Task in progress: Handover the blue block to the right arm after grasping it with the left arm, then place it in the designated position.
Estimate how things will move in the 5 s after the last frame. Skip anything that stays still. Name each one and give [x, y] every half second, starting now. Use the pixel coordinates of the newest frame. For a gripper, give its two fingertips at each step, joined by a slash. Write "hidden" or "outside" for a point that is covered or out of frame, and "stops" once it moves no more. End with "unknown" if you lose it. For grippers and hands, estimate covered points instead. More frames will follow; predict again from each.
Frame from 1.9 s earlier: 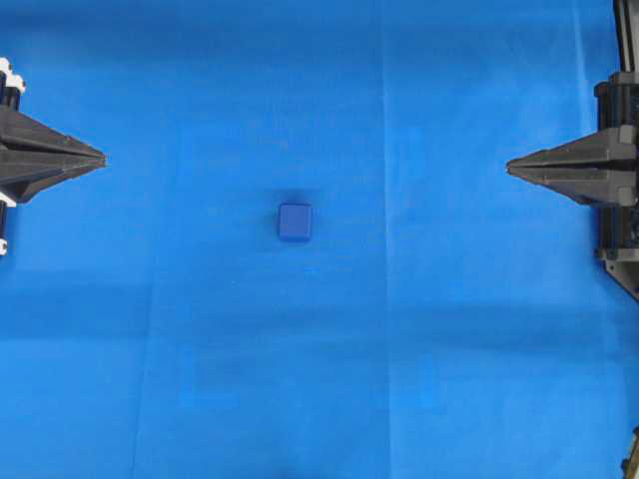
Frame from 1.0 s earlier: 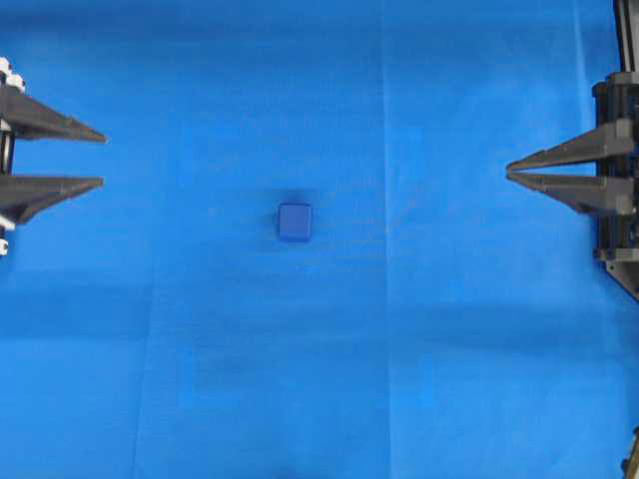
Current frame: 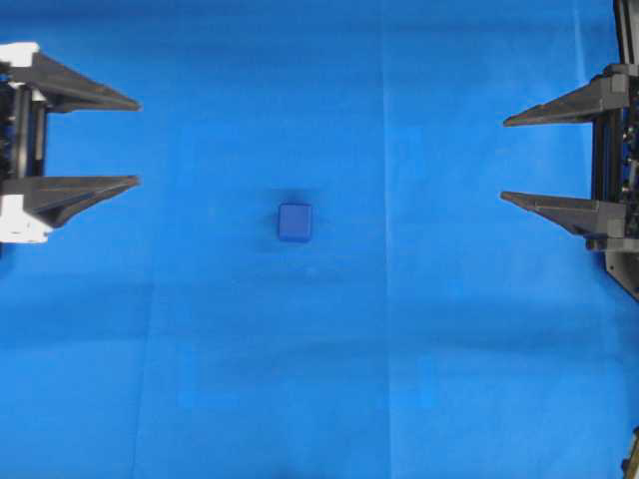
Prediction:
robot's left gripper: [138, 99]/[132, 191] [252, 102]/[251, 192] [286, 123]/[287, 206] [290, 137]/[290, 220] [293, 147]/[293, 230] [293, 148]/[293, 231] [292, 149]/[292, 232] [292, 150]/[292, 233] [296, 161]/[297, 240] [300, 187]/[304, 256] [303, 193]/[308, 255]

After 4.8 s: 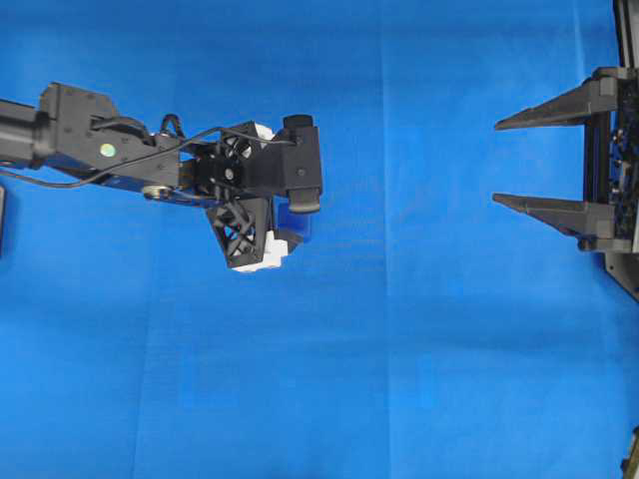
blue block: [296, 223] [296, 223] [296, 223] [290, 225] [285, 221] [284, 204] [279, 193] [278, 192] [279, 191] [283, 184] [276, 169]
robot's left gripper: [303, 190]/[308, 254] [299, 200]/[304, 261] [302, 215]/[304, 249] [298, 220]/[300, 254] [294, 213]/[295, 251] [300, 193]/[300, 236] [289, 181]/[289, 227] [288, 180]/[288, 226] [289, 180]/[289, 226] [300, 175]/[300, 222] [285, 150]/[283, 200]

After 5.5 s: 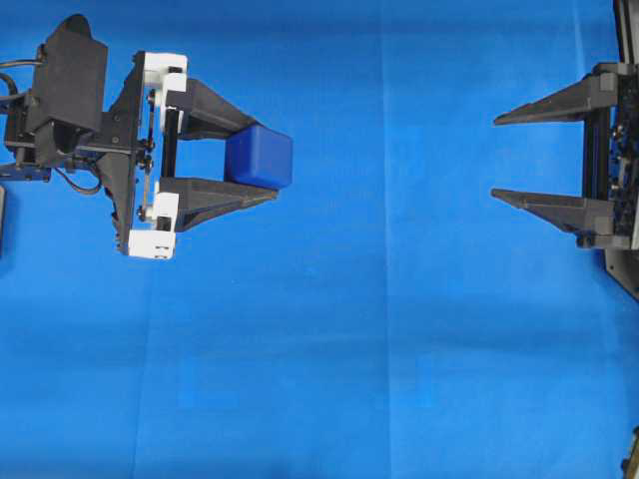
robot's right gripper: [503, 203]/[501, 112] [501, 207]/[509, 111] [496, 203]/[515, 135] [489, 204]/[506, 146] [489, 204]/[505, 146] [487, 205]/[503, 148] [424, 211]/[430, 155] [317, 205]/[306, 152] [248, 196]/[226, 146] [249, 185]/[229, 150] [251, 167]/[234, 140]

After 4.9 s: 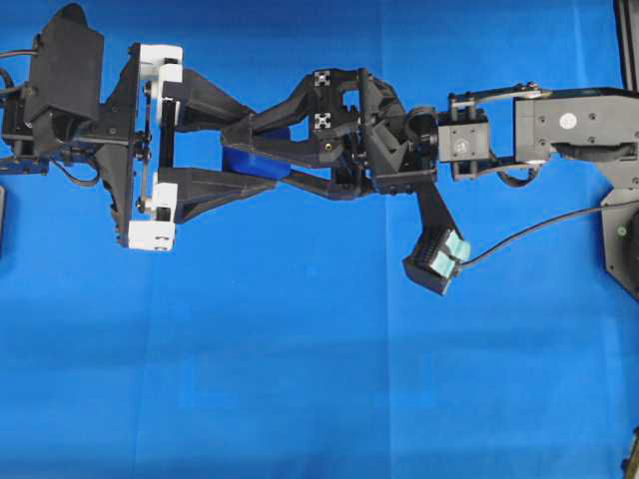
blue block: [257, 148] [258, 149] [258, 150] [265, 149] [318, 146] [382, 143] [394, 145] [398, 142] [402, 137] [406, 133] [408, 133]
robot's left gripper: [271, 132]/[269, 183] [271, 133]/[269, 184] [271, 119]/[268, 203] [272, 115]/[267, 208] [252, 115]/[247, 208] [232, 109]/[225, 204] [228, 106]/[221, 202] stops
robot's right gripper: [251, 168]/[234, 140] [251, 167]/[234, 140] [252, 167]/[235, 139] [253, 165]/[237, 137] [307, 163]/[296, 134] [378, 157]/[373, 122] [380, 165]/[376, 118] [389, 166]/[387, 107] stops

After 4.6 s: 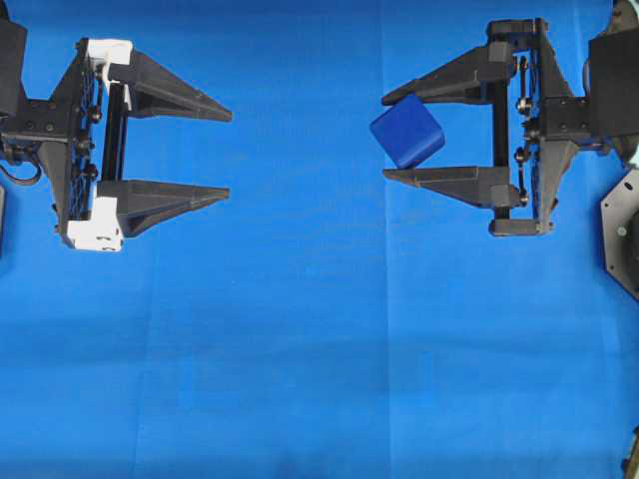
blue block: [407, 132] [408, 134] [416, 150] [424, 164] [426, 167] [413, 175] [360, 198] [316, 210] [302, 212] hidden hidden
robot's right gripper: [390, 165]/[390, 109] [390, 165]/[390, 109] [396, 178]/[397, 127] [409, 195]/[412, 148] [409, 195]/[412, 148] [399, 201]/[402, 155] [342, 232]/[344, 191] [301, 234]/[305, 199] [290, 238]/[294, 204] [291, 239]/[296, 205] [289, 247]/[297, 196]

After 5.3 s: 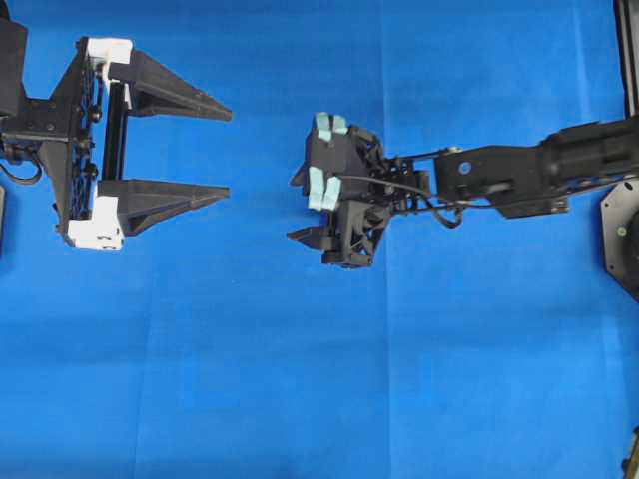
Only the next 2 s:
robot's right gripper: [286, 241]/[294, 189] [313, 217]/[323, 158] [375, 185]/[384, 119] [404, 176]/[412, 108] [407, 171]/[408, 95]

